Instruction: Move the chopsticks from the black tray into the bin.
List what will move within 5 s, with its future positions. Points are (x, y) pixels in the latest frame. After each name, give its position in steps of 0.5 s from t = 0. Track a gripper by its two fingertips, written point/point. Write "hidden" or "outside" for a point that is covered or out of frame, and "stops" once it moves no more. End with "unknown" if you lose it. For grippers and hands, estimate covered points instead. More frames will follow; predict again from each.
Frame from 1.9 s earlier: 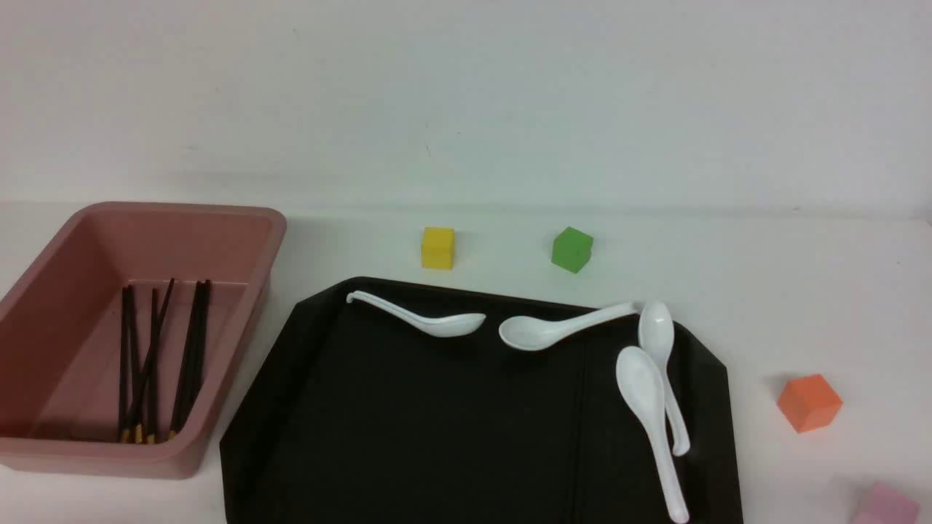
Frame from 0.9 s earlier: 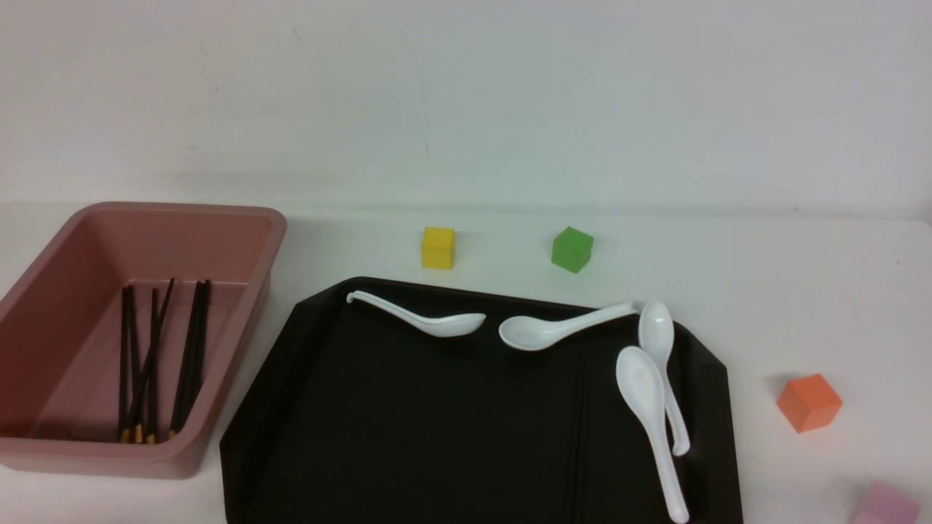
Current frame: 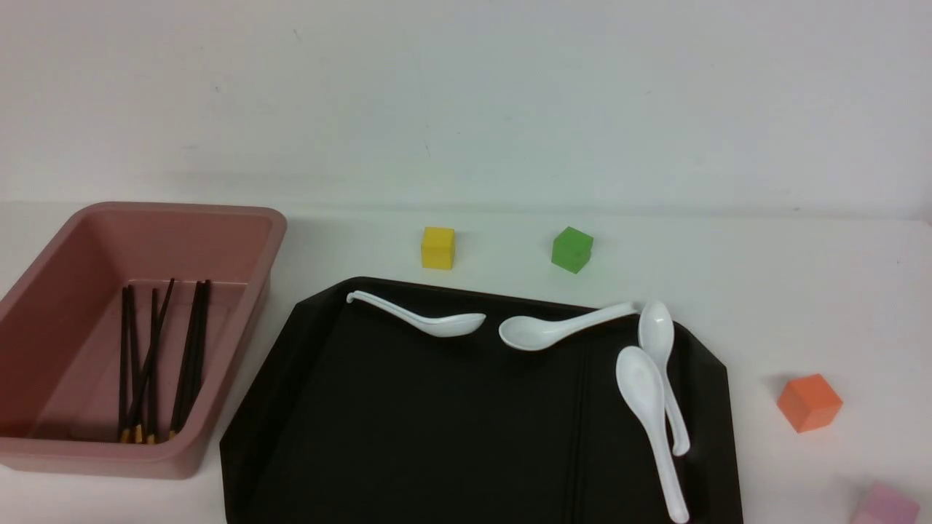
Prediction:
pair of black chopsticks: (578, 445) (578, 445) (578, 445) (578, 445) (578, 445) (578, 445) (578, 445) (536, 417) (432, 346) (205, 227) (155, 307)
robot's right gripper: outside outside outside (831, 439)/(832, 439) outside (591, 475)/(604, 477) (558, 482)/(599, 486) (582, 496)/(599, 496) (570, 472)/(586, 467) (207, 270)/(224, 269) (84, 316)/(110, 302)

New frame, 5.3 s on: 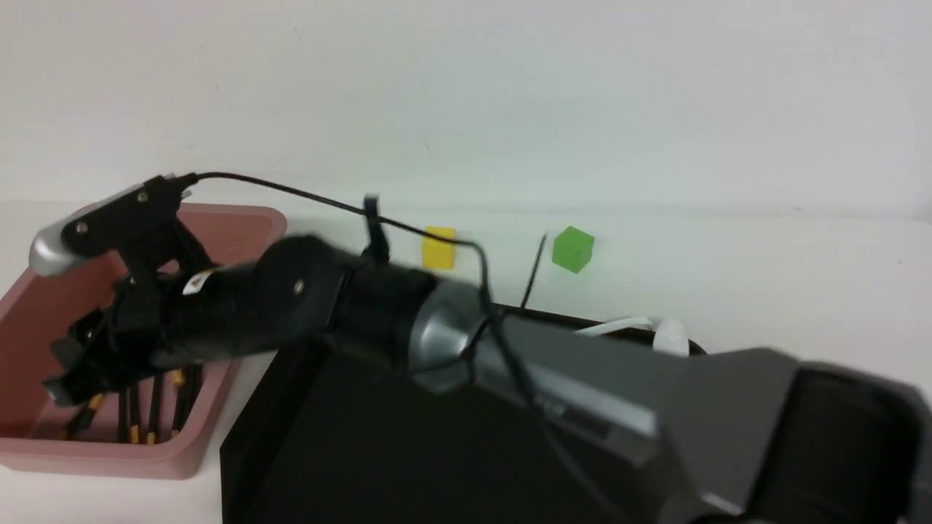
robot's right gripper: (68, 339)/(104, 318) (348, 209)/(348, 209) (790, 13)/(791, 12) outside (877, 469)/(879, 466) (871, 480)/(874, 476) (901, 470)/(906, 466) outside outside stops

